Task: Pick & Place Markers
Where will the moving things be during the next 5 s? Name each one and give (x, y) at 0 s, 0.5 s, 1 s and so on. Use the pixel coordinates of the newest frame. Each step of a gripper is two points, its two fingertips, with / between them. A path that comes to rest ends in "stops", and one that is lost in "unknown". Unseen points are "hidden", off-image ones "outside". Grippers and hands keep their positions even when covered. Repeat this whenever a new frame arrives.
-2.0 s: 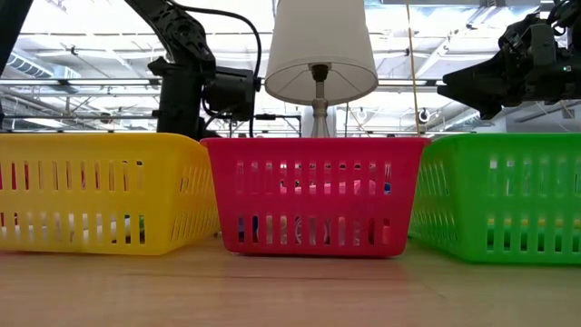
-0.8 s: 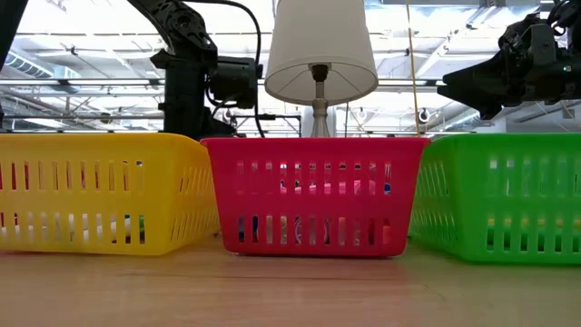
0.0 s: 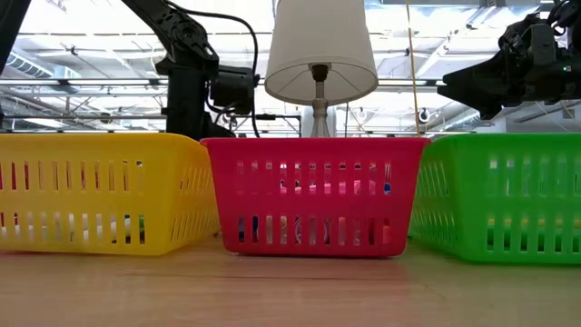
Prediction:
robot's left gripper: (171, 200)/(188, 202) (169, 203)/(183, 205) (176, 205)/(190, 205) (165, 211)/(179, 212) (168, 218)/(179, 219) (171, 219)/(174, 219) (155, 163)/(158, 162) (39, 119)/(44, 117) (34, 123)/(51, 117) (165, 139)/(177, 135) (188, 192)/(198, 191)

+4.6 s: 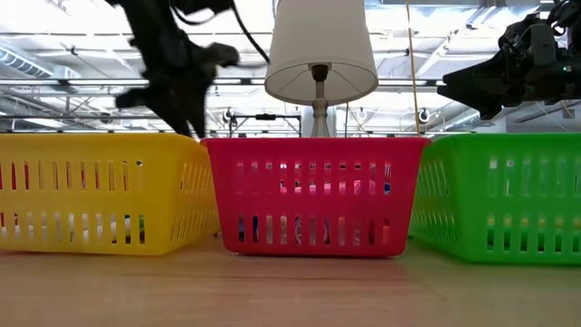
robot's left gripper: (189, 141)/(199, 137) (191, 193)/(202, 192) (197, 205)/(204, 206) (192, 205)/(209, 208) (192, 220)/(203, 223) (200, 223)/(202, 223) (153, 139)/(156, 139) (47, 116)/(53, 116) (35, 141)/(58, 143) outside/(61, 139) (229, 53)/(253, 29)

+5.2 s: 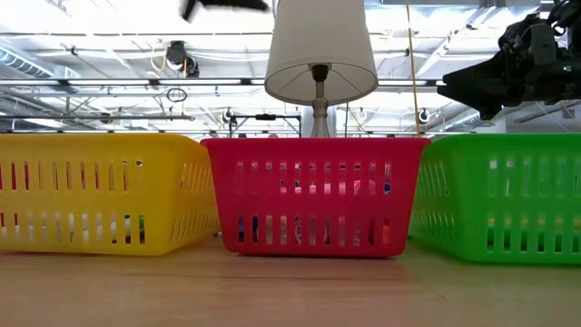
robot's left gripper: (266, 10)/outside (209, 74)/(215, 56) (161, 84)/(162, 72) (152, 106)/(152, 97) stops

